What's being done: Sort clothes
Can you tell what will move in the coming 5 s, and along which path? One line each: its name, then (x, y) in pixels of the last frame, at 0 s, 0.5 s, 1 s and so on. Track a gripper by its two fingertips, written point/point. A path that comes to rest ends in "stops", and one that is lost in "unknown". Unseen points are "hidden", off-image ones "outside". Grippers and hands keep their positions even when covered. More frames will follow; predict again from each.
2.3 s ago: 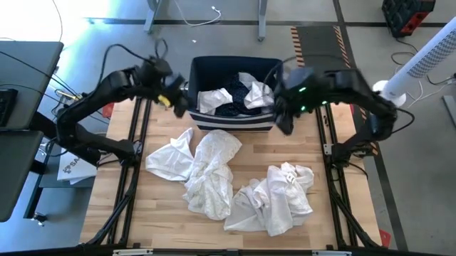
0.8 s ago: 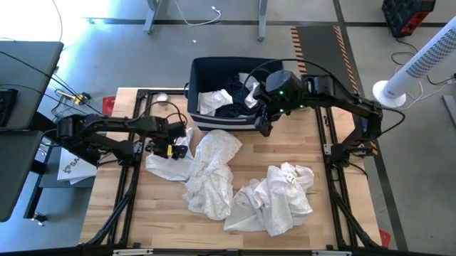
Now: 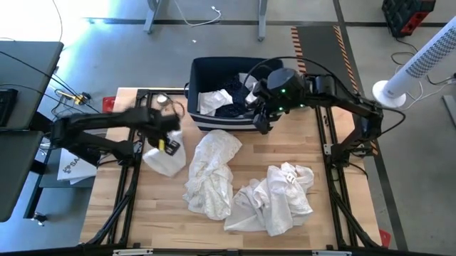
small white cloth: (165, 152) (183, 130) (201, 108) (212, 95) (214, 96) (215, 95) (214, 93) (214, 93) (208, 93) (201, 94) (201, 94)
navy striped fabric basket: (235, 93) (236, 93) (237, 93) (238, 93) (238, 93) (238, 93) (239, 93) (239, 93) (233, 93) (225, 93) (224, 93)
robot's left gripper: (164, 147)/(165, 147) (176, 81)/(176, 81) (207, 61)/(208, 62) (209, 87)/(214, 88) (214, 87)/(218, 89) (206, 92)/(208, 93) (194, 79)/(195, 80) (181, 101)/(182, 101) (180, 102)/(181, 103) (171, 92)/(172, 93) (163, 92)/(170, 95)
robot's right gripper: (245, 115)/(247, 108) (248, 87)/(253, 80) (250, 100)/(254, 93) (251, 102)/(256, 95) (251, 103)/(256, 95) (251, 105)/(256, 98) (273, 109)/(279, 104) (281, 108)/(288, 106) (269, 104)/(276, 102) (263, 99)/(266, 98) (268, 69)/(274, 67)

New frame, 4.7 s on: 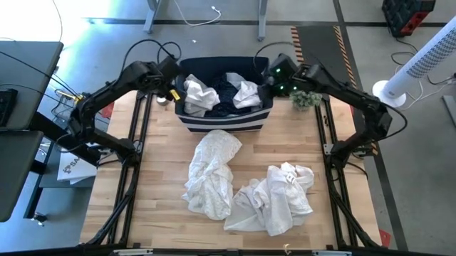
white patterned garment: (212, 174) (212, 174) (212, 174) (212, 174) (213, 148) (214, 103) (216, 59) (220, 83) (219, 90) (219, 93) (219, 100)
robot's left gripper: (168, 91)/(172, 93) (162, 99)/(168, 102) (183, 149)/(186, 155) (198, 165)/(207, 171) (207, 172)/(209, 175) (209, 142)/(210, 142) (199, 36)/(199, 38) (210, 89)/(211, 90) (205, 75)/(210, 77) (216, 82)/(221, 86) (212, 100)/(215, 104)
robot's right gripper: (262, 94)/(267, 93) (273, 71)/(279, 67) (272, 80)/(277, 76) (275, 91)/(280, 86) (275, 94)/(280, 89) (271, 88)/(276, 82) (271, 83)/(277, 78) (270, 86)/(275, 82) (269, 87)/(275, 83) (270, 89)/(276, 86) (271, 92)/(277, 89)

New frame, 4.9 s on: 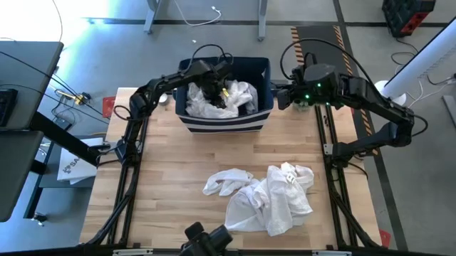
small crumpled white garment: (227, 181) (227, 181) (227, 181) (227, 181) (225, 182) (214, 151) (223, 78) (241, 85) (248, 89) (248, 93) (249, 94)
robot's left gripper: (212, 102)/(215, 106) (207, 82)/(213, 89) (193, 83)/(202, 92) (175, 106)/(182, 117) (170, 136)/(174, 151) (176, 132)/(181, 146) (178, 116)/(186, 127) (176, 113)/(185, 124) (178, 118)/(185, 130) (178, 121)/(185, 133) (178, 123)/(185, 134)
robot's right gripper: (271, 92)/(277, 89) (270, 94)/(276, 91) (261, 119)/(263, 112) (237, 183)/(237, 175) (230, 186)/(233, 180) (223, 160)/(223, 159) (231, 62)/(232, 62) (255, 84)/(255, 83) (250, 81)/(257, 75) (238, 82)/(244, 78) (242, 104)/(246, 100)

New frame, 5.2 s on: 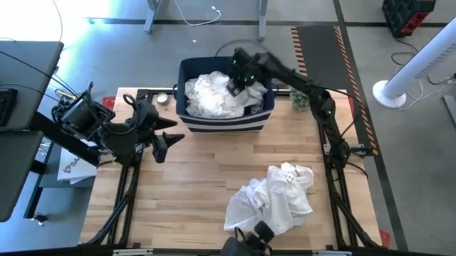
large white garment: (271, 201) (271, 201) (271, 201) (268, 197) (255, 179) (220, 114) (218, 82) (226, 97) stops
robot's left gripper: (178, 122)/(185, 134) (174, 110)/(183, 121) (175, 105)/(184, 117) (175, 112)/(183, 124) (174, 110)/(182, 122) (178, 107)/(187, 118) (177, 105)/(186, 116) (177, 106)/(186, 117) (177, 106)/(185, 116) (172, 97)/(181, 107) (170, 100)/(179, 110)
robot's right gripper: (237, 88)/(241, 85) (251, 114)/(254, 108) (272, 187)/(274, 180) (275, 199)/(275, 186) (259, 176)/(260, 174) (244, 81)/(245, 78) (232, 83)/(233, 81) (245, 107)/(248, 104) (247, 83)/(256, 77) (216, 58)/(222, 52) (217, 108)/(224, 102)

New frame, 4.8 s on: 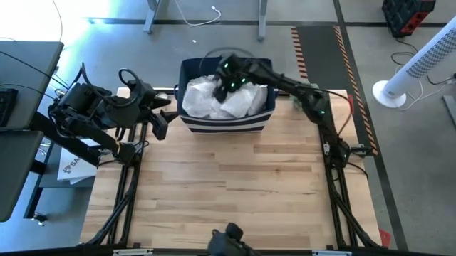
robot's left gripper: (171, 101)/(180, 111) (167, 101)/(176, 111) (169, 100)/(178, 109) (193, 96)/(193, 96) (205, 96)/(205, 96) (198, 90)/(198, 90) (212, 85)/(212, 85) (216, 105)/(216, 105) (218, 109)/(218, 109) (203, 96)/(203, 96) (195, 85)/(195, 85)
robot's right gripper: (212, 94)/(218, 88) (214, 99)/(221, 94) (229, 80)/(235, 72) (251, 98)/(252, 97) (249, 111)/(249, 111) (245, 104)/(245, 104) (250, 91)/(250, 91) (248, 107)/(248, 107) (254, 96)/(254, 96) (255, 86)/(255, 86) (278, 104)/(278, 104)

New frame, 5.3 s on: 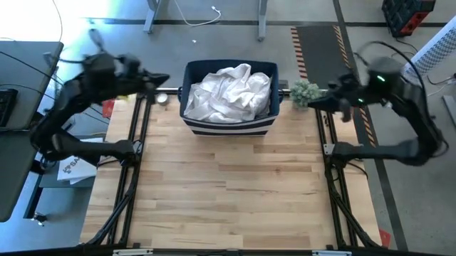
robot's left gripper: (170, 75)/(170, 75) (137, 78)/(137, 78) (125, 81)/(125, 81) (125, 81)/(125, 81) (125, 81)/(125, 81) (125, 81)/(125, 81) (125, 81)/(125, 81) (125, 81)/(125, 81) (125, 81)/(125, 81) (125, 81)/(125, 81) (174, 79)/(173, 79)
robot's right gripper: (304, 105)/(304, 105) (320, 117)/(320, 117) (308, 128)/(308, 128) (285, 141)/(285, 141) (289, 154)/(289, 154) (290, 141)/(290, 141) (288, 136)/(288, 136) (287, 144)/(287, 144) stops

